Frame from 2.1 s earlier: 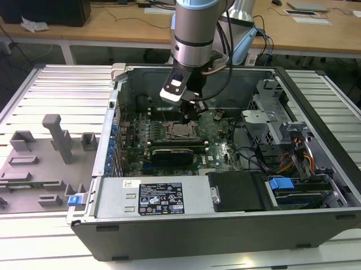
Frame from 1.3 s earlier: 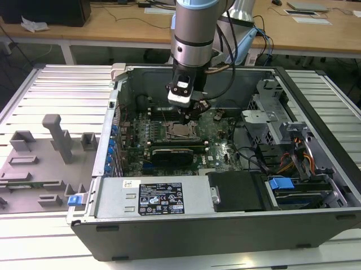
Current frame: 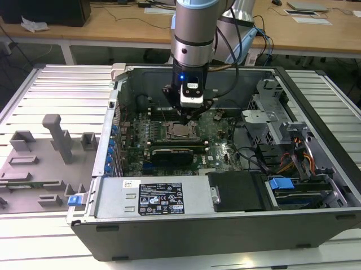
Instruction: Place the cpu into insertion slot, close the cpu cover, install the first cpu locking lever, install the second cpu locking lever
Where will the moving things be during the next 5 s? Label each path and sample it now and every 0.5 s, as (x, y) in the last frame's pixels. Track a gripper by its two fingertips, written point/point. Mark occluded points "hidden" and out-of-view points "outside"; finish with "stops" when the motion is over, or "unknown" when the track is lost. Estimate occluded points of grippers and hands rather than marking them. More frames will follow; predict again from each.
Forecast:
gripper: (185, 124)/(185, 124) (185, 124)/(185, 124) (185, 124)/(185, 124) (185, 124)/(185, 124) (185, 124)/(185, 124) (185, 124)/(185, 124) (184, 125)/(184, 125) (183, 123)/(183, 123) (181, 125)/(181, 125) (180, 128)/(180, 128) (178, 129)/(177, 129)

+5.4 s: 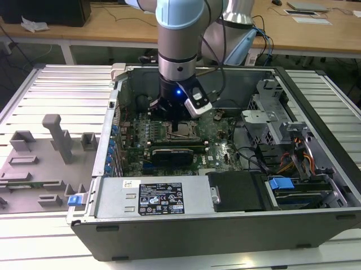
gripper: (175, 130)/(175, 130) (173, 130)/(172, 131) (171, 132)/(171, 132) (171, 133)/(171, 133) (171, 129)/(171, 129) (172, 127)/(172, 127) (178, 127)/(178, 127) (182, 127)/(182, 127) (183, 121)/(182, 121) stops

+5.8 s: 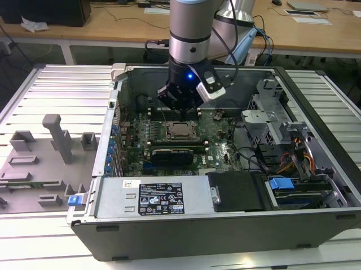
gripper: (183, 119)/(183, 120) (182, 119)/(182, 119) (180, 119)/(180, 119) (179, 119)/(178, 119) (178, 119)/(177, 119) (176, 119)/(176, 119) (175, 119)/(175, 119) stops

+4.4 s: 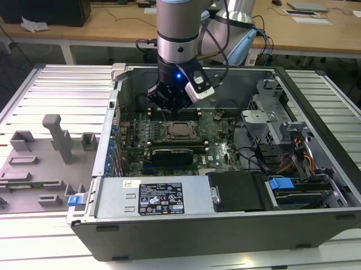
gripper: (174, 119)/(174, 119) (175, 117)/(174, 117) (174, 116)/(174, 116) (170, 116)/(169, 116) (165, 116)/(165, 116) (159, 116)/(159, 116) (155, 114)/(155, 114) (154, 110)/(154, 110) (154, 107)/(154, 107) stops

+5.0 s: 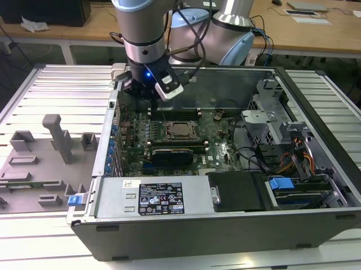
metal CPU locking lever: (162, 112) (164, 112) (171, 113) (178, 116) stops
gripper: (155, 107)/(155, 107) (159, 107)/(159, 107) (170, 107)/(169, 107) (177, 107)/(177, 107) (178, 108)/(178, 108) (181, 109)/(180, 109) (180, 112)/(180, 112) (181, 114)/(181, 114) stops

